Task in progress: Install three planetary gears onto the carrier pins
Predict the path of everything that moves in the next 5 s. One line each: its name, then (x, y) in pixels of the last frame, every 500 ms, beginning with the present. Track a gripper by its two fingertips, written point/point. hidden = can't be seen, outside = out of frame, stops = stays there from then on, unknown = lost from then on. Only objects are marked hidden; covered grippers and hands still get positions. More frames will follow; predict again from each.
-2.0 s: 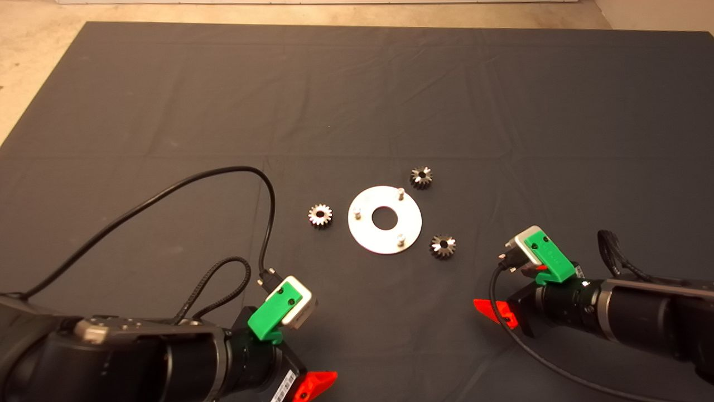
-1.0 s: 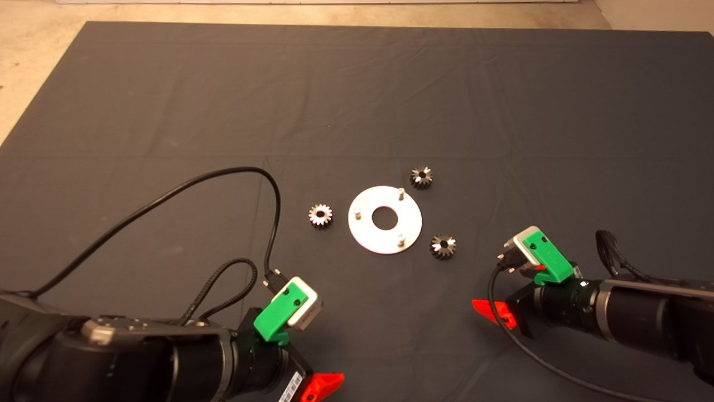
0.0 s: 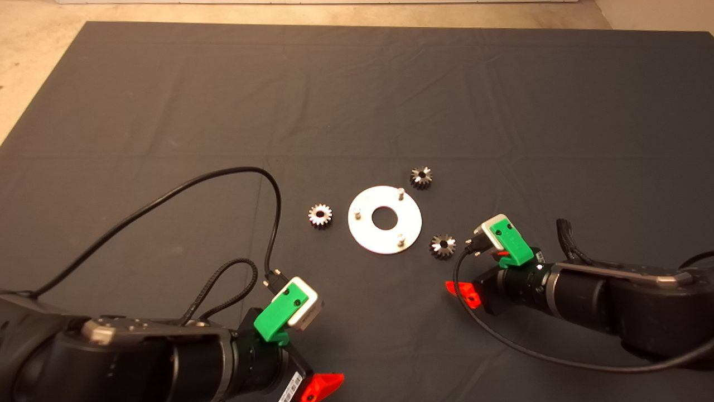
robot's right gripper: (450, 280)/(493, 257) (444, 271)/(486, 250) (436, 262)/(478, 241) (434, 254)/(473, 236) (432, 249)/(468, 233) (428, 249)/(460, 235) (430, 250)/(458, 238) (433, 250)/(456, 239) stops

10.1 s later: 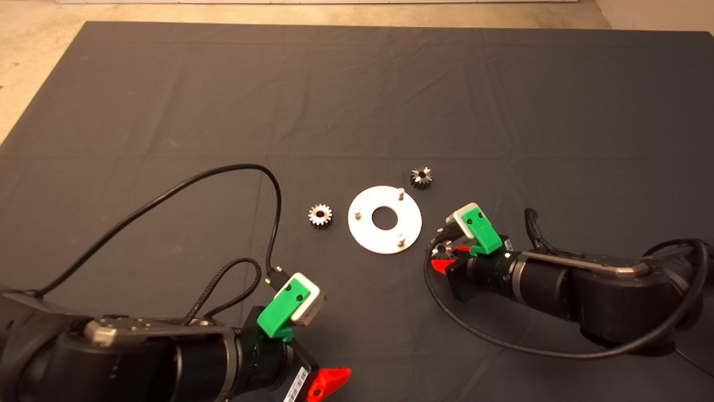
dark metal gear: (442, 251) (438, 236) (404, 230) (406, 222) (408, 214) (410, 223) (412, 232) stops
robot's right gripper: (438, 257)/(450, 250) (434, 241)/(447, 234) (400, 235)/(412, 228) (403, 231)/(415, 224) (407, 225)/(420, 218) (409, 234)/(421, 227) stops

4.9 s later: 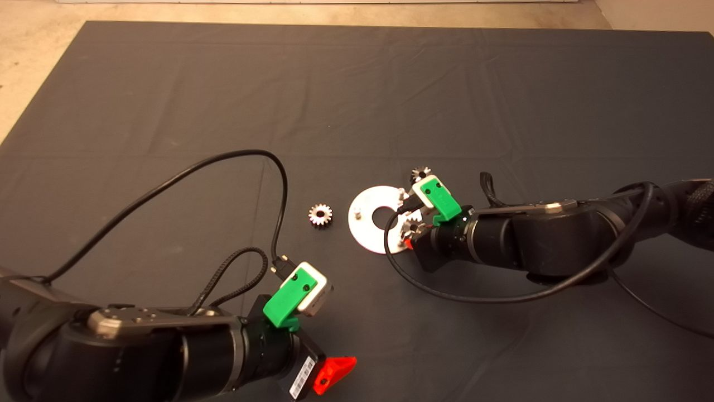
dark metal gear: (413, 229) (409, 229) (407, 230) (405, 231) (404, 232) (404, 234) (404, 236) (404, 237) (403, 238) stops
robot's right gripper: (410, 238)/(422, 231) (405, 237)/(417, 230) (405, 239)/(417, 232) (402, 239)/(414, 232) (401, 246)/(413, 239) stops

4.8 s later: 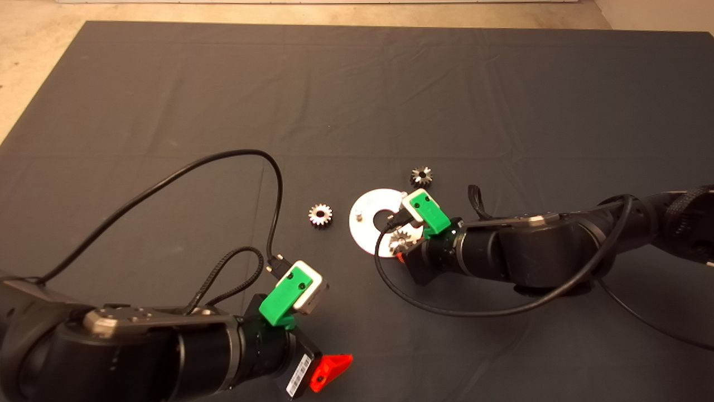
robot's right gripper: (401, 252)/(417, 242) (405, 240)/(421, 230) (431, 222)/(448, 212) (436, 204)/(454, 196) (440, 188)/(463, 178) (434, 187)/(458, 176) (428, 179)/(453, 170) (420, 178)/(447, 169) (413, 180)/(440, 170) stops

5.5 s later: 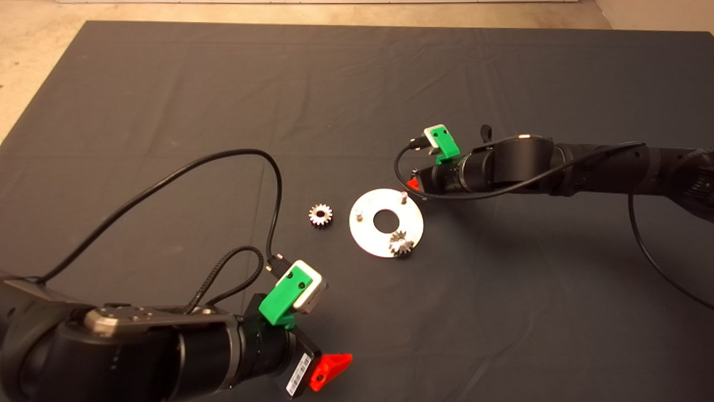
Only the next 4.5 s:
dark metal gear: (421, 178) (421, 178) (421, 178) (421, 178) (424, 181) (435, 189) (431, 179) (424, 181) (419, 183) (414, 185)
robot's right gripper: (410, 182)/(434, 174) (411, 181)/(431, 174) (413, 180)/(430, 174) (415, 180)/(429, 175) (416, 183)/(430, 178) (429, 191)/(442, 186) (426, 180)/(440, 174) (421, 184)/(434, 178) (413, 185)/(427, 178) (410, 188)/(423, 181)

